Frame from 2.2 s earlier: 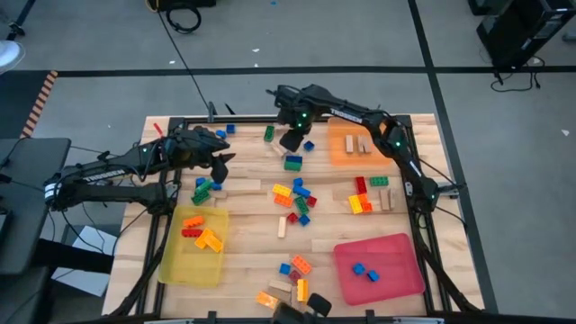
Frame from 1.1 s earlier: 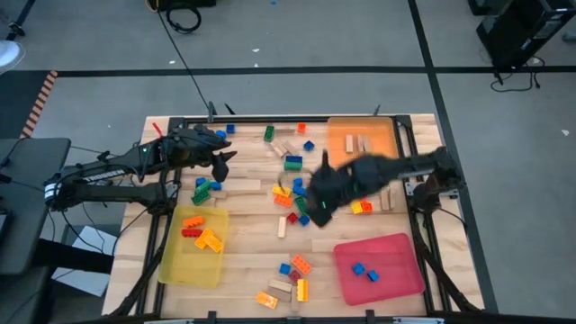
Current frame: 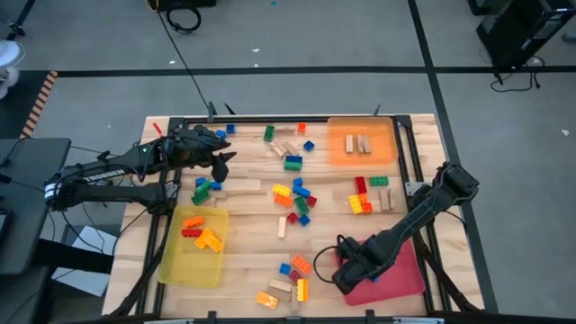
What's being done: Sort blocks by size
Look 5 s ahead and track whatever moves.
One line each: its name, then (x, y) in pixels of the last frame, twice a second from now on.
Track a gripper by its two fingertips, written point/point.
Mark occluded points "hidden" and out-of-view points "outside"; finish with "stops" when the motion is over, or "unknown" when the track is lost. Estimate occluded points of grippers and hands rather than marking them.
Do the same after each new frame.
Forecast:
robot's left gripper: (231, 145)/(236, 153) (231, 145)/(236, 153) (232, 145)/(237, 154) (236, 144)/(242, 154) (248, 142)/(256, 148) (242, 146)/(251, 150) (207, 142)/(218, 144) (200, 149)/(211, 152) (198, 147)/(210, 150) (196, 150)/(208, 153) (200, 154)/(212, 156)
robot's right gripper: (354, 277)/(360, 272) (350, 283)/(360, 276) (349, 264)/(363, 255) (360, 199)/(370, 190) (361, 196)/(367, 187) (361, 198)/(366, 187) (356, 197)/(361, 187) (351, 195)/(356, 186) stops

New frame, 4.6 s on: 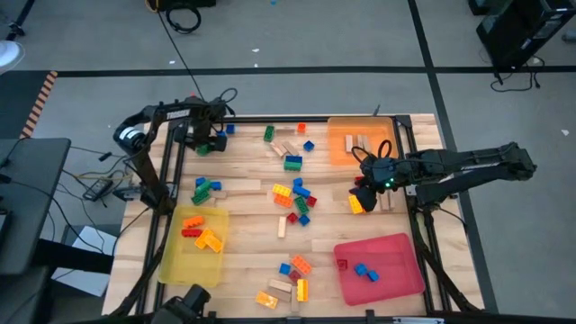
robot's left gripper: (195, 151)/(207, 153) (201, 154)/(213, 156) (203, 152)/(214, 153) (206, 155)/(212, 156) (207, 152)/(215, 154) (208, 160)/(215, 164) (209, 185)/(213, 192) (203, 208)/(205, 217) (197, 224)/(198, 232) (193, 221)/(196, 234) (195, 221)/(198, 237)
robot's right gripper: (350, 193)/(355, 184) (350, 193)/(355, 184) (350, 192)/(355, 184) (350, 192)/(355, 184) (350, 190)/(354, 181) (343, 184)/(348, 175) (340, 174)/(346, 168) (336, 176)/(343, 172) (321, 187)/(328, 183) (321, 187)/(328, 184) (297, 205)/(300, 196)

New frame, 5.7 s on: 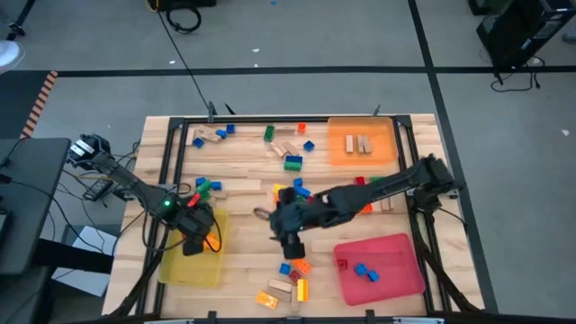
robot's left gripper: (202, 223)/(203, 240) (209, 228)/(210, 245) (207, 230)/(208, 247) (217, 227)/(215, 245) (222, 204)/(221, 223) (222, 202)/(221, 222) (223, 202)/(221, 222) (227, 199)/(227, 219) (233, 183)/(235, 202) (238, 163)/(243, 182) (238, 156)/(245, 174)
robot's right gripper: (271, 239)/(269, 220) (271, 275)/(271, 257) (283, 298)/(283, 281) (283, 300)/(284, 283) (282, 293)/(283, 277) (282, 288)/(284, 276) (281, 285)/(282, 281) (271, 274)/(272, 271) (282, 207)/(284, 203) (316, 142)/(319, 139) (348, 134)/(351, 134)

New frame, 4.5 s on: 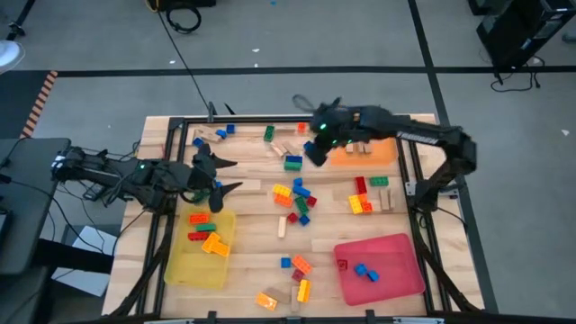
robot's left gripper: (238, 163)/(243, 182) (238, 156)/(245, 174) (239, 154)/(245, 173) (239, 154)/(245, 173) (239, 154)/(245, 173) (239, 154)/(245, 172) (240, 149)/(246, 168) stops
robot's right gripper: (316, 142)/(319, 139) (348, 134)/(351, 134) (342, 147)/(346, 146) (340, 143)/(345, 142) (340, 136)/(346, 135) (333, 144)/(341, 139) (312, 158)/(318, 152) (328, 174)/(335, 170) (365, 189)/(374, 186) (348, 204)/(361, 200) (346, 205)/(358, 202)

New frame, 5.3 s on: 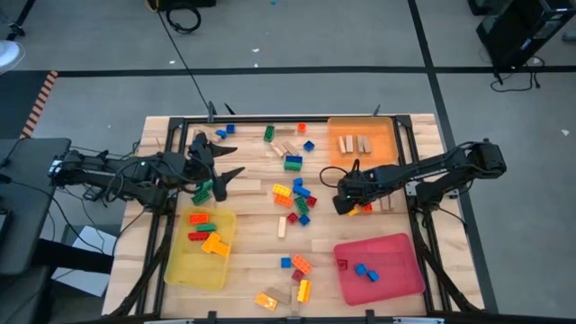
yellow toy brick: (351, 206) (350, 206) (349, 206) (350, 206) (350, 206) (349, 206) (350, 207) (354, 212) hidden hidden (310, 176)
robot's left gripper: (238, 149)/(245, 167) (238, 149)/(245, 167) (238, 149)/(245, 167) (238, 149)/(245, 168) (238, 149)/(245, 168) (238, 149)/(245, 168) (238, 149)/(245, 168) (238, 149)/(245, 168) (238, 149)/(245, 168) (240, 146)/(247, 164) (265, 158)/(270, 174)
robot's right gripper: (345, 205)/(357, 201) (359, 199)/(370, 195) (363, 197)/(374, 194) (357, 201)/(367, 198) (358, 197)/(368, 194) (336, 203)/(347, 197) (339, 205)/(352, 197) (344, 213)/(354, 207) (346, 213)/(353, 209) (317, 200)/(323, 196) (304, 161)/(305, 156)

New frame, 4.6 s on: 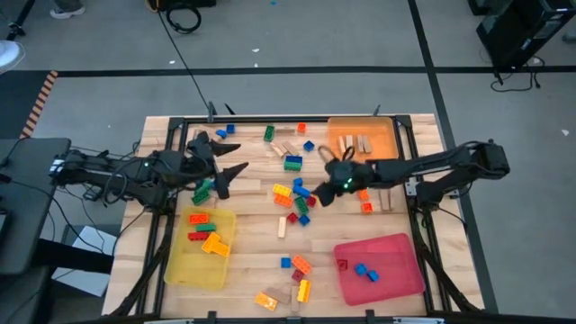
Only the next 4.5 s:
yellow toy brick: hidden (310, 173) (310, 159) (310, 155) (310, 154) (310, 153) (308, 152) (277, 161) (241, 186) (213, 219)
robot's left gripper: (242, 146)/(249, 163) (271, 158)/(276, 173) (286, 154)/(290, 166) (309, 155)/(316, 170) (311, 149)/(319, 163) (312, 148)/(318, 157) (312, 148)/(317, 156) (279, 153)/(285, 161) (232, 194)/(238, 200) (206, 221)/(211, 229)
robot's right gripper: (311, 192)/(316, 188) (305, 157)/(306, 151) (308, 154)/(307, 148) (308, 149)/(308, 142) (308, 152)/(308, 144) (308, 151)/(308, 143) (308, 150)/(309, 140) (314, 154)/(318, 144) (314, 157)/(317, 148) (313, 162)/(316, 156)

